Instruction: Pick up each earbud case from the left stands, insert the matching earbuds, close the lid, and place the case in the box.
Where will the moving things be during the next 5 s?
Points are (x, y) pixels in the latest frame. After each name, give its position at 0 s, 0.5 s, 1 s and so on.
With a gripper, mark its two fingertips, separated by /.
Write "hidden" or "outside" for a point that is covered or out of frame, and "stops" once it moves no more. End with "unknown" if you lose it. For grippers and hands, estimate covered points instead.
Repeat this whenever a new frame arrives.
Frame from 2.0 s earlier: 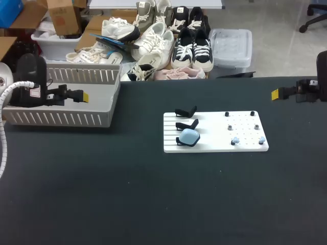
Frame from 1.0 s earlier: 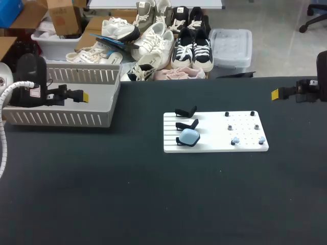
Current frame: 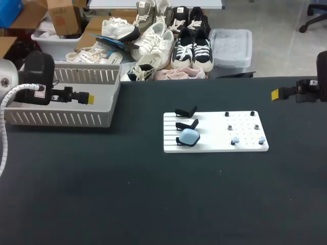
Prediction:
robot's left gripper: (69, 98)/(92, 100) (91, 93)/(106, 107) (117, 99)/(124, 124) (139, 107)/(143, 132) (155, 112)/(157, 138) (167, 121)/(169, 146) (180, 124)/(182, 148) (183, 125)/(186, 147) (184, 128)/(187, 150) (185, 130)/(188, 148) (186, 132)/(188, 144)

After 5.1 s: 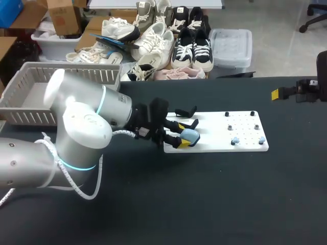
light blue earbud case: (190, 136) (190, 136) (190, 135) (189, 128) (194, 112) (200, 100) (208, 100) (216, 99) (220, 102) (223, 104) (224, 102)
robot's left gripper: (186, 133)/(188, 143) (185, 135)/(187, 143) (186, 135)/(187, 141) (186, 130)/(187, 136) (187, 114)/(188, 120) (196, 101)/(198, 107) (204, 100)/(206, 106) (211, 99)/(214, 106) (216, 102)/(218, 109) (219, 105)/(221, 112) (219, 105)/(221, 112)
robot's right gripper: (274, 97)/(296, 99) (274, 97)/(296, 99) (274, 97)/(296, 99) (274, 97)/(296, 99) (274, 97)/(296, 99) (267, 99)/(289, 98) (251, 107)/(271, 102) (235, 110)/(253, 104) (230, 109)/(247, 103) (230, 108)/(246, 103) (237, 101)/(254, 95)

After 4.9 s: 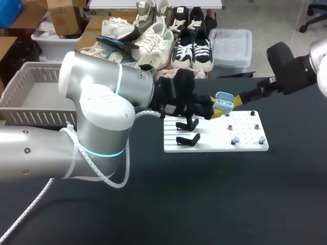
robot's right gripper: (235, 103)/(252, 97) (248, 100)/(267, 96) (269, 104)/(290, 101) (276, 105)/(298, 103) (277, 109)/(300, 106) (277, 122)/(299, 112) (277, 143)/(295, 127) (263, 151)/(282, 133) (254, 151)/(275, 133) (256, 149)/(275, 134) (259, 145)/(271, 136)

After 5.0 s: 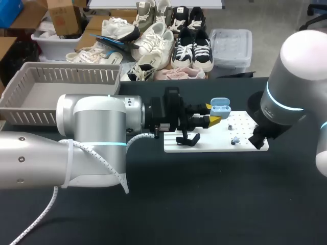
robot's right gripper: (259, 145)/(271, 136) (259, 143)/(270, 136) (260, 144)/(269, 138) (260, 143)/(268, 138) (262, 143)/(267, 139) (262, 141)/(266, 139) (263, 138)/(267, 135) (265, 138)/(269, 135) (265, 138)/(269, 135) (272, 139)/(277, 138) (271, 134)/(277, 134)

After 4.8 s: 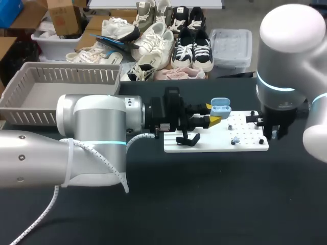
light blue earbud: (274, 135) (273, 125) (265, 114) (253, 107) (240, 104) (232, 104) (228, 103) (227, 103) stops
robot's right gripper: (272, 136)/(277, 136) (271, 127)/(277, 127) (261, 115)/(267, 117) (251, 107)/(257, 108) (238, 106)/(244, 107) (230, 105)/(236, 106) (227, 104)/(233, 106) (226, 105)/(231, 107) stops

